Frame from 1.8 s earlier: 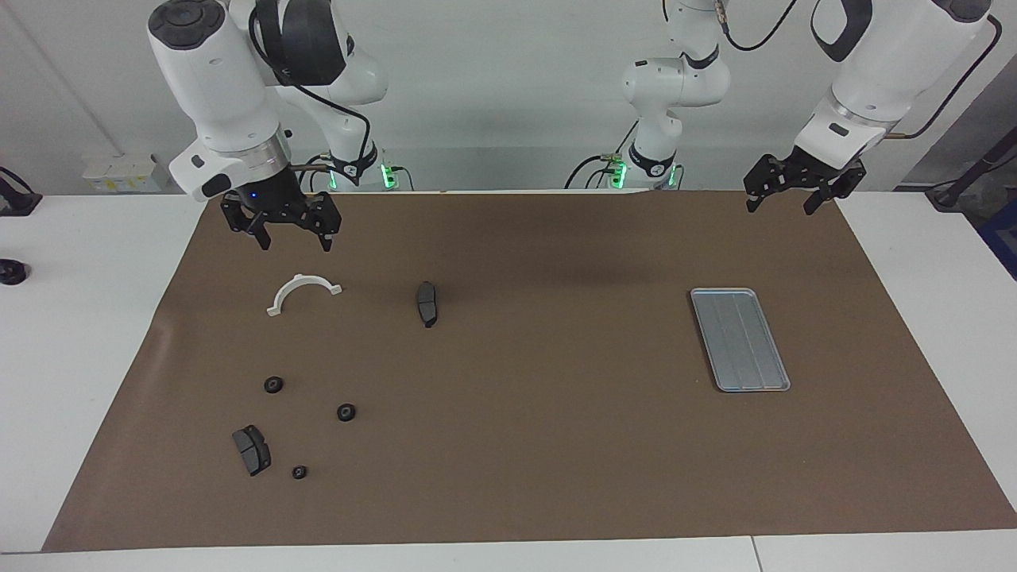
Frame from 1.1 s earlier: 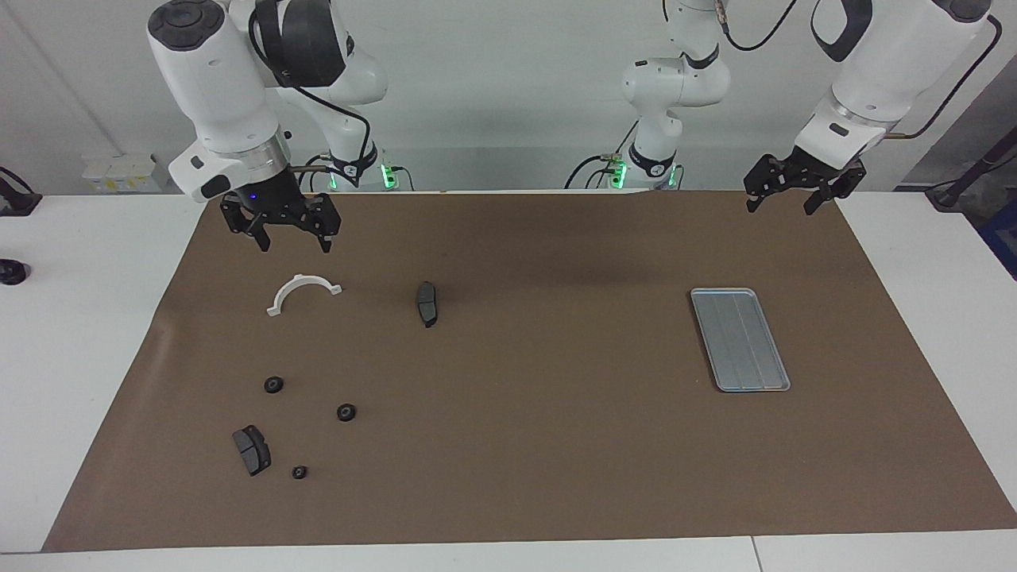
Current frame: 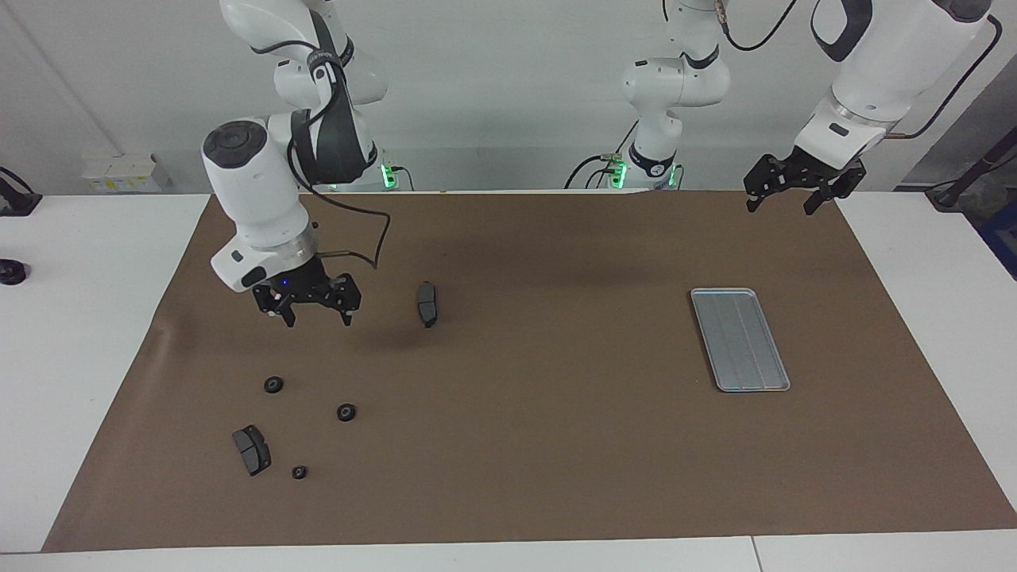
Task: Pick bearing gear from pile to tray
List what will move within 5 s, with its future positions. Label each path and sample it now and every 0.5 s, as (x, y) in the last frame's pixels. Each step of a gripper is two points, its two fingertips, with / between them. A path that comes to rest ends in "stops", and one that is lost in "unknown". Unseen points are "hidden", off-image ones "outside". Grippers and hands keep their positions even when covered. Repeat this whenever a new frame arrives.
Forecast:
black bearing gear: (346, 411) (346, 411) (346, 411) (346, 411) (349, 411) (399, 403) (485, 382) (558, 357) (592, 339) (607, 336) (609, 335)
robot's left gripper: (755, 207)/(808, 208) (755, 207)/(808, 208) (755, 207)/(808, 208) (755, 207)/(808, 208) (755, 207)/(808, 208) (755, 207)/(808, 208) (755, 207)/(808, 208) (755, 207)/(808, 208) (758, 234)/(809, 232) (730, 301)/(771, 287) (632, 345)/(665, 324)
robot's right gripper: (286, 354)/(337, 352) (300, 394)/(348, 391) (311, 416)/(358, 411) (330, 419)/(361, 416) (337, 420)/(355, 418) (383, 414)/(401, 411) (479, 396)/(497, 390) (558, 366)/(573, 359) (605, 334)/(621, 326) (598, 331)/(630, 318) (548, 365)/(582, 358)

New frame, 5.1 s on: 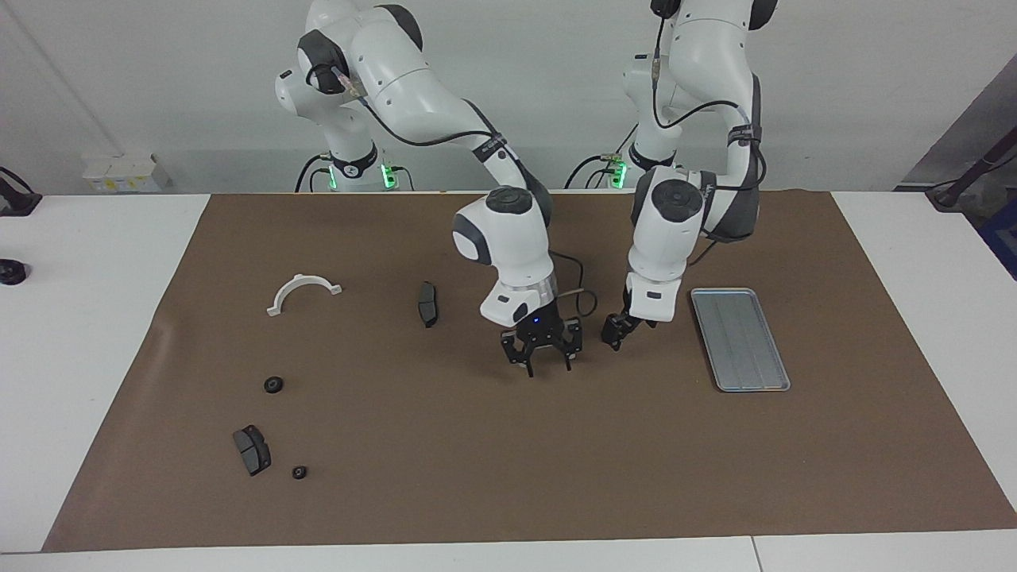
black bearing gear: (609, 335) (609, 335) (609, 335) (612, 335) (718, 333) (740, 340) (730, 344) stops
small black bearing gear: (299, 472) (299, 472) (299, 472) (299, 472) (299, 472) (299, 472) (299, 472) (299, 472) (299, 472) (312, 470) (367, 464)
robot's left gripper: (621, 348)/(654, 326) (609, 350)/(631, 336) (603, 347)/(622, 335) (612, 343)/(623, 335) (725, 334)/(738, 327) (740, 354)/(754, 350) (733, 354)/(746, 350) (728, 344)/(745, 340) (734, 333)/(774, 324) (752, 302)/(797, 293) (748, 291)/(794, 281)
robot's right gripper: (535, 373)/(569, 367) (396, 434)/(431, 432) (281, 457)/(317, 456) (268, 468)/(303, 467) (271, 473)/(305, 472) (278, 474)/(308, 473) (280, 474)/(307, 473) (285, 475)/(303, 474) (288, 475)/(300, 475) (297, 475)/(309, 474) (356, 469)/(369, 467)

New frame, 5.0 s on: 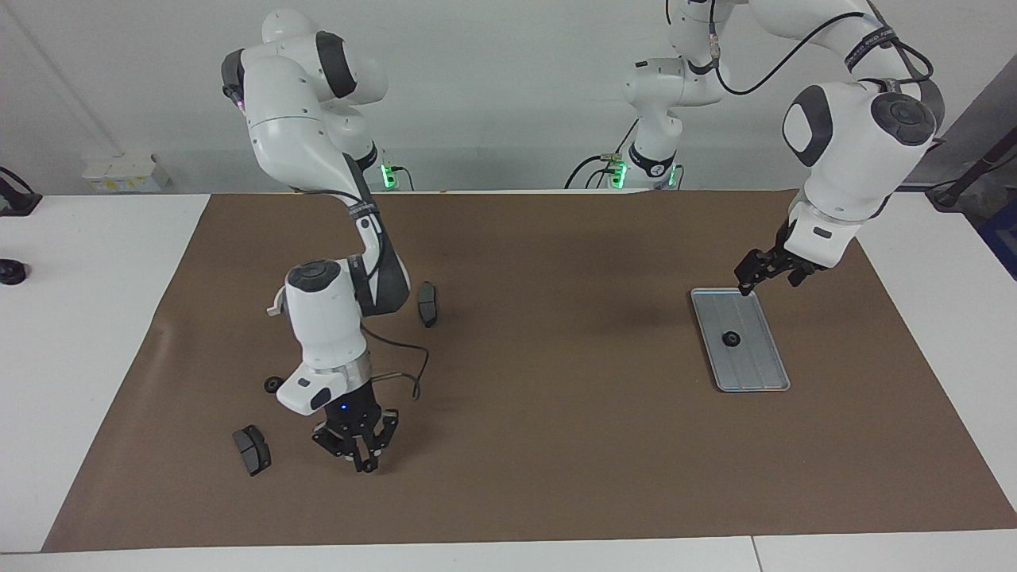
small black bearing gear: (367, 464) (486, 421) (539, 394) (585, 360) (610, 342) (610, 342) (610, 342) (610, 342) (642, 335) (717, 316) (758, 307)
robot's left gripper: (748, 291)/(794, 281) (746, 291)/(792, 282) (744, 294)/(790, 284) (743, 296)/(788, 286) (702, 320)/(742, 306) (618, 339)/(649, 323) (598, 344)/(618, 333) (604, 346)/(620, 337) (617, 347)/(625, 342) (726, 313)/(735, 309) (752, 310)/(761, 306)
robot's right gripper: (356, 469)/(369, 467) (477, 430)/(489, 425) (577, 372)/(587, 366) (606, 342)/(624, 333) (584, 356)/(604, 348) (463, 390)/(486, 385) (284, 423)/(310, 421) (242, 414)/(268, 414) (246, 405)/(271, 406) (255, 402)/(279, 404) (260, 390)/(284, 394)

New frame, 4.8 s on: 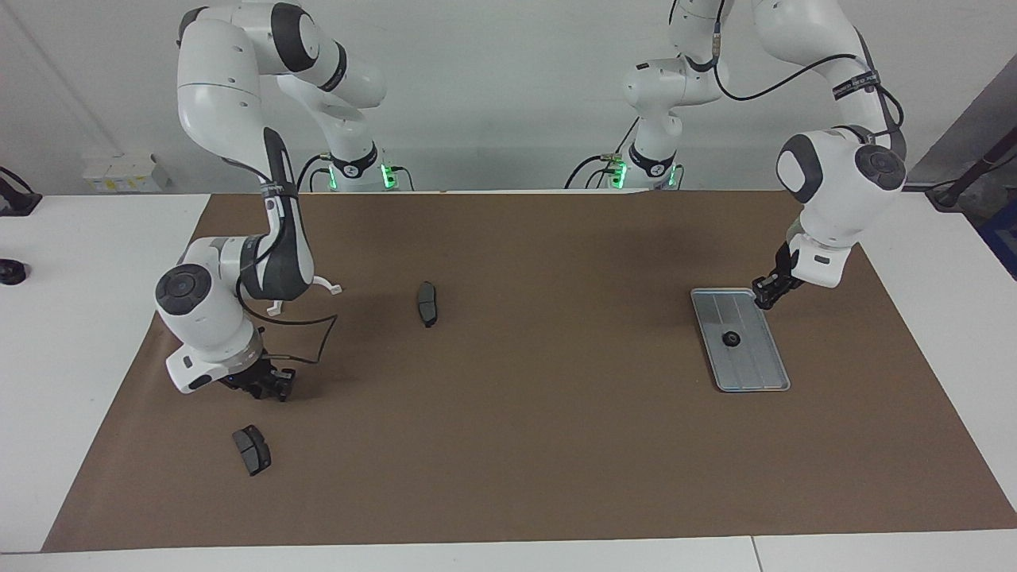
small black bearing gear: (764, 304) (750, 310) (737, 316) stops
black bearing gear: (273, 384) (275, 384) (277, 383) (294, 385) (361, 392) (478, 388) (579, 368) (604, 374) stops
robot's left gripper: (763, 304)/(772, 300) (742, 313)/(751, 309) (741, 310)/(774, 301) (753, 285)/(797, 276) (745, 268)/(790, 259) (704, 269)/(749, 260) (701, 277)/(745, 267) (688, 311)/(729, 300) (640, 353)/(676, 336) (598, 387)/(633, 367) (603, 391)/(624, 377)
robot's right gripper: (258, 395)/(282, 398) (262, 387)/(285, 390) (267, 383)/(285, 386) (271, 383)/(288, 385) (353, 400)/(371, 398) (477, 398)/(495, 391) (580, 370)/(596, 362) (586, 364)/(612, 354) (533, 377)/(564, 370) (453, 322)/(486, 316) (338, 267)/(375, 265)

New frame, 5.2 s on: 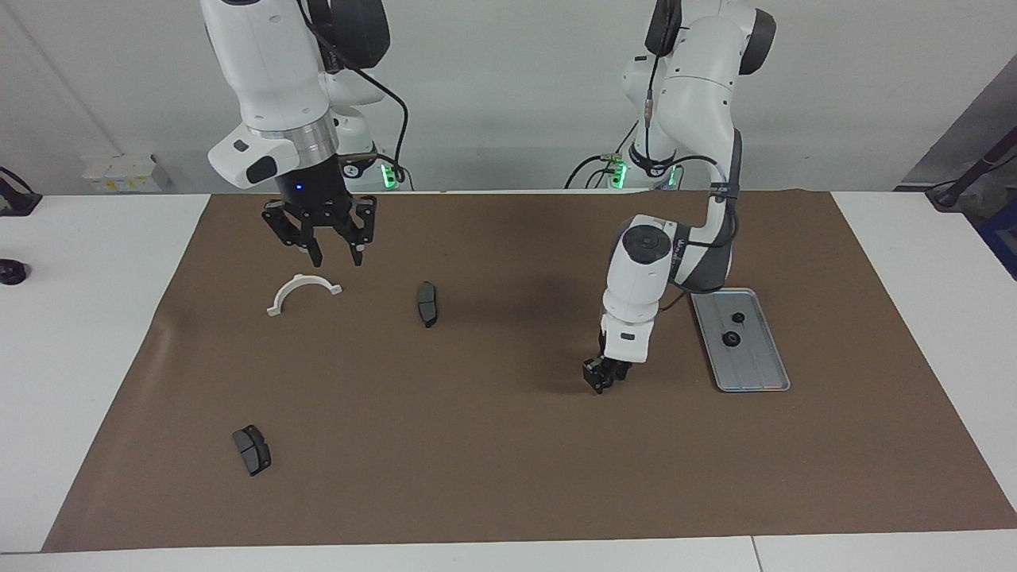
black bearing gear: (604, 380) (604, 380) (636, 374) (715, 357) (766, 344) (752, 345) stops
robot's left gripper: (601, 392)/(622, 378) (604, 391)/(619, 381) (623, 387)/(635, 378) (758, 346)/(771, 339) (762, 355)/(774, 349) (752, 353)/(768, 347) (734, 328)/(777, 322) (714, 282)/(762, 278) (730, 242)/(779, 237) (741, 216)/(791, 212) (751, 212)/(801, 209)
robot's right gripper: (319, 262)/(356, 260) (296, 262)/(333, 261) (271, 256)/(313, 253) (216, 255)/(278, 250) (230, 252)/(288, 247) (233, 249)/(291, 245) (231, 249)/(288, 245) stops

